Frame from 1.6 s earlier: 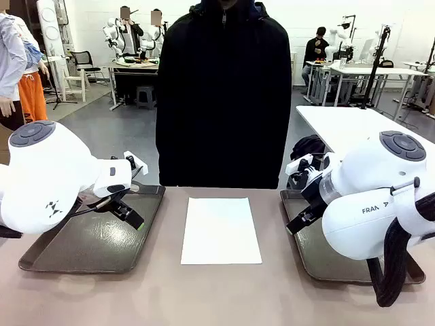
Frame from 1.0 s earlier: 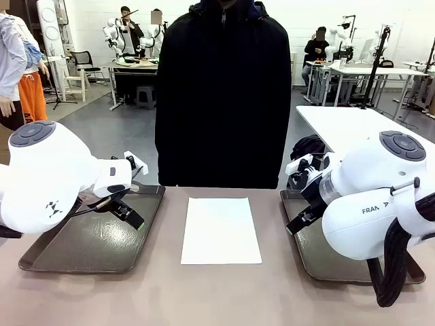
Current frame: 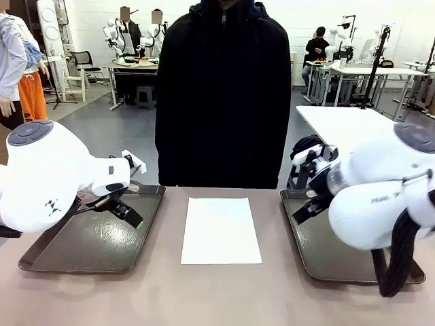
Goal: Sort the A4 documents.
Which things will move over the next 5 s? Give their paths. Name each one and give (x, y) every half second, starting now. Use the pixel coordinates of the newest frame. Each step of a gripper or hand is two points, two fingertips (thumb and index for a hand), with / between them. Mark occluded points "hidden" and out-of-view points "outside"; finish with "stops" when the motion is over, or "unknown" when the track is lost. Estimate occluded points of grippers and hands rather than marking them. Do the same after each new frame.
hand on the left: outside outside outside outside outside outside (177, 181)/(175, 185) (193, 191)/(186, 196) (194, 199)/(188, 199) (192, 195)/(189, 196) (187, 185)/(186, 190)
hand on the right: outside outside outside outside outside outside (255, 183)/(260, 187) (251, 191)/(256, 198) (246, 195)/(249, 200) (246, 194)/(250, 199) (244, 189)/(249, 196)
robot's left gripper: (140, 226)/(118, 210) (108, 186)/(84, 175) (64, 156)/(42, 144) (54, 165)/(35, 152) (57, 167)/(40, 154) (76, 164)/(60, 151) stops
robot's right gripper: (316, 210)/(293, 224) (362, 175)/(339, 184) (393, 158)/(378, 165) (406, 159)/(390, 164) (404, 162)/(388, 167) stops

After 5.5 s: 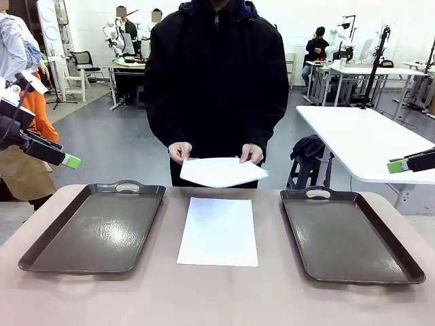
white A4 sheet: (222, 171) (217, 169) (212, 169) (209, 170) (210, 174) (208, 177) (211, 175) (211, 172) stops
hand on the left: (186, 160)/(192, 160) (188, 156)/(189, 160) (189, 156)/(194, 156) (184, 157)/(198, 152) (185, 157)/(200, 152) (188, 158)/(203, 153) (191, 156)/(206, 152) (191, 154)/(207, 149) stops
hand on the right: (242, 162)/(247, 164) (243, 160)/(249, 162) (275, 168)/(286, 173) (328, 181)/(347, 190) (328, 184)/(347, 195) (332, 187)/(351, 198) (331, 187)/(352, 197) (329, 186)/(352, 197) (325, 186)/(347, 196) (311, 183)/(327, 191) (309, 183)/(326, 190)
robot's right gripper: (405, 162)/(389, 168) (405, 162)/(389, 168) (405, 162)/(389, 168) (405, 162)/(389, 168) (405, 162)/(389, 168) (405, 162)/(389, 167) (356, 165)/(342, 161) (283, 174)/(273, 157) (259, 191)/(250, 170) (244, 181)/(238, 158) (236, 181)/(231, 156)

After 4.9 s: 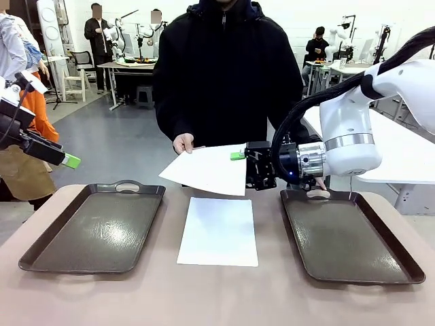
white A4 sheet: (210, 169) (210, 169) (210, 170) (209, 171) (212, 180) (219, 191) (217, 191) (229, 190) (277, 193) (316, 220) (321, 227)
hand on the left: (190, 152)/(205, 147) (190, 153)/(205, 147) (190, 153)/(205, 147) (189, 153)/(201, 150) (184, 160)/(183, 165) (189, 179)/(185, 186) (177, 184)/(173, 188) outside outside outside outside
robot's right gripper: (237, 182)/(231, 158) (232, 176)/(228, 158) (227, 172)/(226, 165) (226, 170)/(226, 169) (226, 172)/(226, 171) (225, 174)/(225, 173) (226, 172)/(226, 172) (227, 172)/(227, 172) (287, 174)/(287, 174) (320, 198)/(320, 198) (329, 213)/(329, 213)

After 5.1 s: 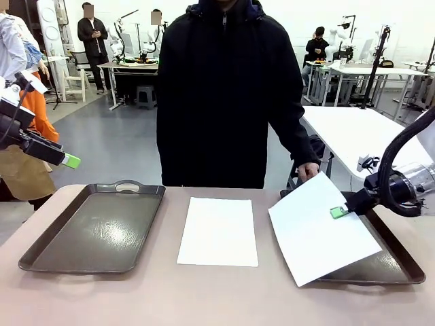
white A4 sheet: (322, 228) (332, 230) (338, 232) (340, 233) (341, 234) (342, 234) (341, 236) stops
hand on the right: (304, 181)/(326, 190) (304, 181)/(326, 190) (304, 181)/(327, 190) (304, 181)/(327, 190) (304, 181)/(327, 190) (304, 181)/(327, 190) (300, 175)/(318, 185) (297, 169)/(309, 180) (282, 173)/(289, 181) (263, 185)/(267, 188) (263, 185)/(266, 189)
robot's right gripper: (332, 216)/(332, 216) (345, 219)/(344, 218) (352, 222)/(352, 222) (351, 226)/(351, 226) (355, 230)/(351, 227) (368, 231)/(354, 224) (391, 239)/(363, 230) (394, 233)/(364, 224) stops

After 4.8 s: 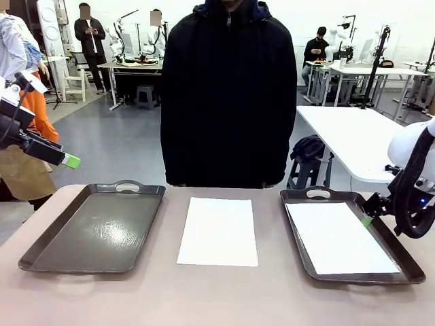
white A4 sheet: (219, 232) (219, 232) (219, 232) (219, 232) (219, 232) (219, 232) (219, 232) (219, 230) (219, 220) (220, 211) (209, 179)
hand on the left: (184, 185)/(180, 190) (186, 185)/(181, 190) (185, 185)/(181, 190) (185, 185)/(181, 190) (184, 185)/(180, 190) (188, 190)/(183, 193) (192, 195)/(186, 197) (195, 197)/(189, 199) (191, 188)/(189, 191) (188, 178)/(188, 183) (183, 163)/(181, 167)
hand on the right: (263, 185)/(266, 189) (263, 185)/(266, 189) (263, 185)/(266, 189) (263, 185)/(266, 189) (262, 185)/(265, 189) (258, 189)/(262, 194) (253, 193)/(258, 199) (248, 195)/(254, 202) (244, 187)/(248, 198) (240, 179)/(241, 194) (232, 164)/(238, 170)
robot's right gripper: (394, 234)/(365, 225) (396, 210)/(367, 203) (401, 145)/(380, 142) (394, 159)/(390, 156) (397, 161)/(391, 159) stops

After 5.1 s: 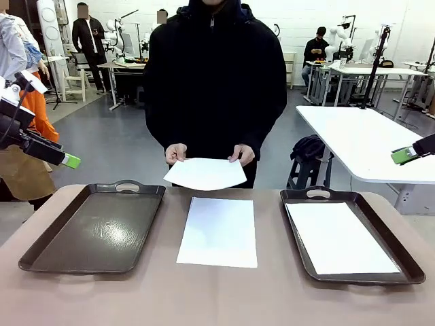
white A4 sheet: (207, 173) (204, 170) (208, 172) (205, 176) (196, 179) (198, 179) (202, 176) stops
hand on the left: (182, 160)/(179, 164) (184, 157)/(189, 158) (188, 159)/(202, 154) (183, 160)/(197, 154) (176, 160)/(191, 155) stops
hand on the right: (230, 161)/(238, 165) (234, 159)/(238, 162) (252, 163)/(259, 169) (293, 174)/(308, 182) (320, 181)/(340, 189) (319, 182)/(340, 190) stops
robot's right gripper: (398, 161)/(392, 159) (398, 161)/(392, 159) (398, 161)/(392, 159) (398, 161)/(392, 159) (398, 161)/(392, 159) (398, 161)/(392, 159) (395, 163)/(389, 160) (338, 170)/(331, 160) (292, 178)/(283, 161) (262, 184)/(254, 163) (245, 185)/(236, 163)

